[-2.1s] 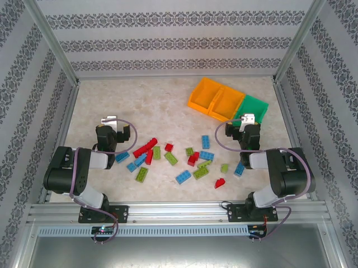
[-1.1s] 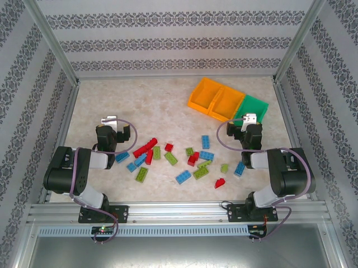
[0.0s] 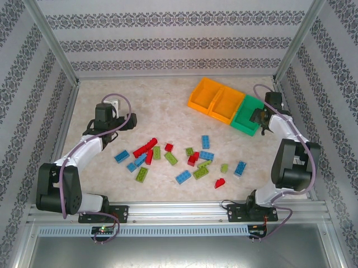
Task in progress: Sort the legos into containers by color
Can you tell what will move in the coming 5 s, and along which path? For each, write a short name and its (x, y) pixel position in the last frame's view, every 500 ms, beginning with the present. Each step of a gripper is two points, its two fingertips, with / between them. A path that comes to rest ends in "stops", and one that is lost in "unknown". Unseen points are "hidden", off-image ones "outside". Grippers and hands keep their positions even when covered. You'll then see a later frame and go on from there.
orange bin: (205, 95) (197, 94) (188, 97) (179, 102) (169, 108) stops
orange bin: (227, 104) (219, 102) (211, 104) (202, 107) (193, 110) stops
green bin: (249, 115) (241, 112) (233, 111) (226, 111) (218, 112) stops
blue lego brick: (205, 142) (205, 142) (205, 142) (205, 142) (205, 142) (206, 142) hidden hidden (215, 117) stops
robot's left gripper: (114, 118)/(133, 117) (114, 122)/(133, 120) (113, 122)/(132, 120) (113, 124)/(132, 122) (116, 125)/(134, 123) (120, 124)/(138, 123) (116, 125)/(135, 123) (112, 130)/(131, 126) (114, 139)/(132, 132) (135, 140)/(152, 139) (145, 140)/(158, 144)
robot's right gripper: (257, 118)/(271, 126) (253, 121)/(259, 123) (232, 115)/(235, 115) (224, 115)/(231, 115) (211, 117)/(227, 116) (201, 141)/(214, 141) (204, 137)/(209, 137) (215, 108)/(220, 110) (211, 111)/(221, 112) stops

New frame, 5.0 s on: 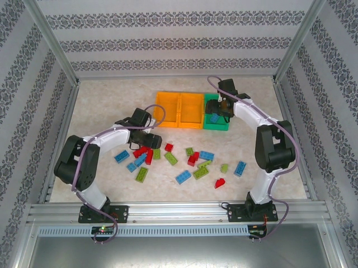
red lego brick: (151, 143) (151, 143) (151, 143) hidden (163, 109) (162, 112) hidden hidden (162, 113) stops
blue lego brick: (240, 169) (240, 169) (240, 169) (240, 169) (240, 169) (240, 169) (237, 156) (228, 134) (217, 108) (216, 109) (210, 112)
robot's left gripper: (145, 140)/(158, 144) (148, 143)/(155, 145) (150, 137)/(154, 138) (159, 105)/(163, 106) (162, 106)/(167, 107) (160, 106)/(172, 107) (152, 107)/(170, 108) (141, 112)/(160, 112) (122, 135)/(141, 130) (125, 149)/(143, 140) (130, 154)/(147, 144)
robot's right gripper: (210, 110)/(223, 112) (213, 110)/(227, 112) (217, 118)/(231, 120) (229, 129)/(244, 133) (236, 152)/(250, 159) (237, 164)/(249, 171) (235, 163)/(240, 165) (227, 117)/(231, 118) (216, 106)/(220, 106) (214, 108)/(220, 109) (209, 109)/(221, 110)

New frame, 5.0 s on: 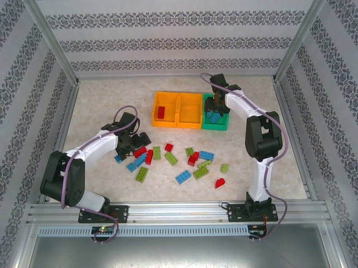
red lego brick: (140, 152) (140, 152) (140, 151) (140, 150) hidden hidden (170, 113) stops
robot's left gripper: (130, 154)/(147, 145) (132, 156)/(148, 147) (135, 155)/(147, 148) (136, 145)/(146, 139) (151, 106)/(162, 102) (158, 105)/(170, 100) (157, 107)/(173, 101) (156, 107)/(173, 101) (149, 109)/(166, 104) (128, 126)/(147, 121) (115, 153)/(134, 145)
robot's right gripper: (209, 109)/(221, 110) (209, 110)/(222, 111) (211, 112)/(224, 113) (214, 111)/(228, 112) (215, 130)/(229, 131) (219, 149)/(233, 151) (219, 168)/(232, 171) (221, 168)/(229, 170) (220, 155)/(224, 156) (197, 114)/(201, 115) (188, 110)/(193, 111)

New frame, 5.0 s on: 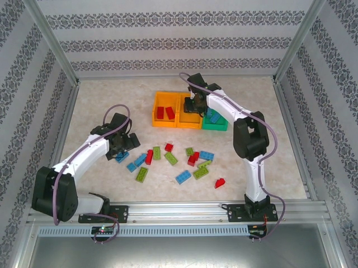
blue lego brick: (122, 156) (122, 156) (122, 157) hidden hidden hidden (210, 108) (210, 114) (210, 117) stops
blue lego brick: (206, 156) (206, 156) (206, 156) (206, 156) (206, 156) (206, 156) (206, 156) (206, 156) (207, 156) (207, 156) (216, 154)
robot's left gripper: (115, 153)/(134, 144) (113, 165)/(131, 155) (116, 162)/(129, 152) (120, 159)/(130, 152) (146, 124)/(156, 118) (197, 104)/(205, 101) (210, 107)/(218, 103) (210, 109)/(220, 104) (208, 108)/(222, 102) (202, 106)/(216, 100) (188, 111)/(201, 104)
robot's right gripper: (188, 110)/(193, 111) (185, 112)/(194, 112) (188, 112)/(199, 112) (209, 113)/(220, 115) (223, 125)/(234, 128) (230, 133)/(242, 138) (229, 138)/(241, 142) (229, 142)/(240, 146) (212, 150)/(224, 154) (203, 155)/(215, 157) (213, 153)/(223, 155)

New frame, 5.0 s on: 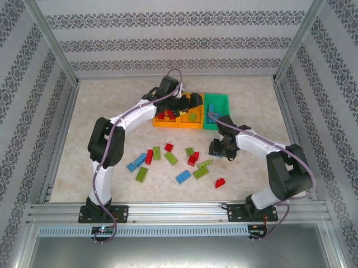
blue lego brick: (216, 154) (217, 153) (217, 153) hidden hidden (216, 108) stops
robot's left gripper: (188, 111)/(201, 104) (180, 111)/(194, 105) (170, 115)/(185, 108) (150, 128)/(166, 122) (126, 153)/(144, 145) (122, 168)/(139, 157) (122, 176)/(138, 163) (123, 176)/(137, 161) (123, 171)/(137, 158) (131, 174)/(148, 168) (134, 177)/(148, 175)
robot's right gripper: (213, 153)/(223, 155) (211, 150)/(226, 154) (213, 154)/(225, 157) (211, 134)/(222, 137) (213, 108)/(223, 110) (211, 106)/(224, 108) (209, 105)/(223, 108) (208, 105)/(222, 108) (209, 105)/(223, 108) (209, 105)/(223, 108) (212, 106)/(226, 109)

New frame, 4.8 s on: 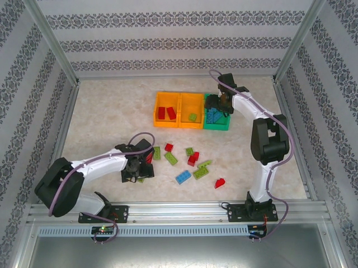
small green lego brick: (192, 117) (192, 117) (192, 117) (191, 117) (188, 118) (184, 118) stops
green lego brick: (142, 175) hidden hidden hidden (192, 113) (191, 115) stops
red sloped lego brick: (220, 183) (220, 183) (220, 183) (220, 183) (220, 183) (220, 183) (220, 183) (222, 180) (208, 163) (185, 139) (161, 114)
robot's left gripper: (132, 178)/(149, 176) (140, 174)/(146, 174) (165, 139)/(171, 139) (190, 104)/(195, 103) (187, 110)/(198, 109) (188, 109)/(204, 108) (185, 111)/(201, 110) (179, 110)/(196, 109) (145, 118)/(163, 114) (129, 142)/(146, 135) (123, 160)/(141, 153)
robot's right gripper: (210, 106)/(224, 109) (218, 108)/(233, 111) (226, 120)/(241, 125) (218, 137)/(233, 141) (216, 152)/(231, 156) (218, 176)/(231, 186) (215, 178)/(226, 189) (219, 184)/(224, 188) (204, 135)/(208, 137) (168, 98)/(171, 99) (160, 102)/(166, 104)

